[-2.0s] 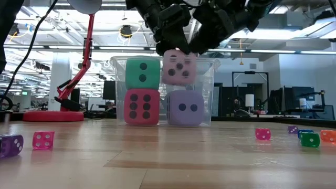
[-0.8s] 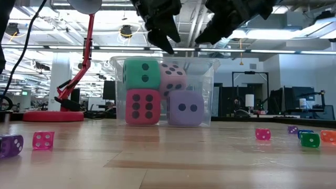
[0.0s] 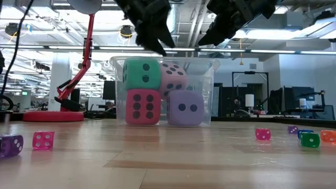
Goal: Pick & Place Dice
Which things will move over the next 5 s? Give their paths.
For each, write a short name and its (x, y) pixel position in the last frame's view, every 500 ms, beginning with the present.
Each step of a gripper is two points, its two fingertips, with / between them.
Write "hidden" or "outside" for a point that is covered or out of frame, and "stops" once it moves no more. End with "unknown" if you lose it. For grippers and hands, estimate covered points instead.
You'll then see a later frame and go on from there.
large light pink die: (171, 80) (171, 80) (171, 80) (172, 80) (174, 80) (174, 80) (174, 80) (174, 80) (176, 78) (181, 75) (175, 78)
robot's left gripper: (166, 54)/(174, 46) (156, 30)/(162, 19) (138, 38)/(140, 27) stops
robot's right gripper: (199, 44)/(199, 44) (200, 45)/(200, 45) (197, 46)/(197, 46) (206, 65)/(206, 65) (205, 58)/(205, 58) (188, 42)/(188, 42) (177, 60)/(177, 60) (168, 66)/(168, 66) (175, 63)/(175, 63) (189, 62)/(189, 62) (204, 70)/(204, 70)

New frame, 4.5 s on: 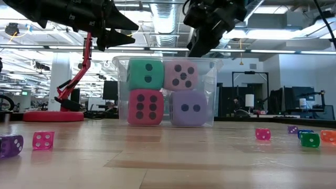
large light pink die: (181, 75) (175, 78) (170, 81) stops
robot's left gripper: (136, 39)/(138, 27) (136, 39)/(138, 27) (136, 39)/(138, 27) (136, 39)/(138, 28) (136, 38)/(138, 29) (135, 41)/(138, 31) (136, 40)/(138, 30) (136, 39)/(138, 29) (137, 31)/(140, 20) (138, 28)/(140, 15) (150, 40)/(157, 30)
robot's right gripper: (189, 62)/(189, 62) (204, 70)/(204, 70) (193, 49)/(193, 49) (193, 56)/(193, 56) (190, 62)/(190, 62) (216, 54)/(216, 54) (237, 42)/(237, 42) (243, 48)/(243, 48) (244, 52)/(244, 52) (243, 51)/(243, 51) (232, 55)/(232, 55)

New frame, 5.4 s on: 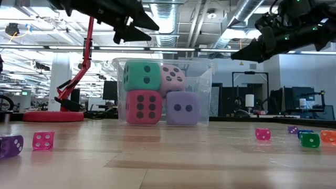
robot's left gripper: (152, 37)/(159, 28) (146, 34)/(150, 23) (147, 31)/(150, 19) (149, 26)/(153, 13) (150, 25)/(154, 12) (146, 35)/(151, 21) (142, 38)/(150, 27) (137, 40)/(142, 34) (110, 25)/(108, 15) (101, 24)/(91, 13) (101, 26)/(92, 15)
robot's right gripper: (230, 57)/(230, 57) (231, 59)/(231, 59) (230, 59)/(230, 59) (231, 61)/(231, 61) (230, 57)/(230, 57) (230, 58)/(230, 58) (226, 67)/(226, 67) (230, 64)/(230, 64) (233, 60)/(233, 60) (249, 63)/(249, 63) (261, 62)/(261, 62)

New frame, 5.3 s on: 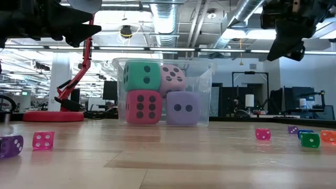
robot's right gripper: (268, 60)/(268, 60) (265, 61)/(265, 61) (262, 69)/(262, 75) (267, 88)/(266, 94) (287, 110)/(287, 112) (309, 128)/(299, 126) (288, 126)/(283, 127) (288, 127)/(284, 128) (295, 133)/(289, 132) (293, 130)/(289, 130) (295, 138)/(291, 136)

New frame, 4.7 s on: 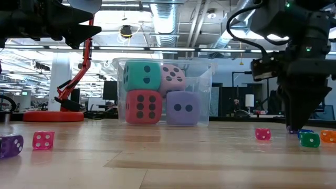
small purple die: (292, 130) (292, 130) hidden hidden hidden hidden hidden hidden hidden hidden (191, 57)
robot's right gripper: (293, 131)/(289, 131) (294, 135)/(292, 134) (291, 135)/(290, 134) (281, 122)/(280, 122) (243, 82)/(242, 83) (207, 49)/(208, 50) (193, 50)/(194, 51) (191, 57)/(192, 58) (191, 58)/(193, 60) (188, 55)/(194, 60) (187, 56)/(194, 61)

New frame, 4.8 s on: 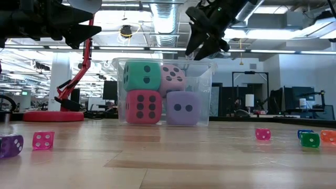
large light pink die: (170, 81) (170, 81) (170, 81) (170, 81) (170, 81) (170, 81) (170, 81) (170, 81) (170, 81) (176, 82) (181, 83)
large green die: (142, 76) (142, 76) (142, 76) (142, 76) (142, 76) (142, 76) (142, 76) (142, 76) (142, 76) (149, 76) (154, 77)
large red die: (144, 107) (144, 107) (144, 107) (144, 107) (144, 107) (144, 107) (144, 107) (144, 107) (144, 107) (150, 107) (155, 108)
large lavender die: (183, 108) (183, 108) (183, 108) (183, 108) (183, 108) (183, 108) (183, 108) (183, 108) (183, 108) (188, 108) (192, 109)
clear plastic bin: (164, 91) (164, 91) (164, 91) (164, 91) (164, 91) (164, 91) (164, 91) (164, 91) (164, 91) (170, 92) (175, 93)
small purple die: (191, 57) hidden hidden hidden hidden (202, 122) (202, 122) (202, 122) (202, 122) (206, 122) (210, 122)
robot's right gripper: (186, 55)/(194, 61) (187, 55)/(194, 61) (177, 45)/(186, 55) (180, 52)/(189, 60) (178, 50)/(187, 59) (175, 47)/(184, 56) (189, 61)/(194, 65) (193, 66)/(193, 67) (192, 79)/(192, 79) (196, 86)/(196, 86) (201, 83)/(201, 83)

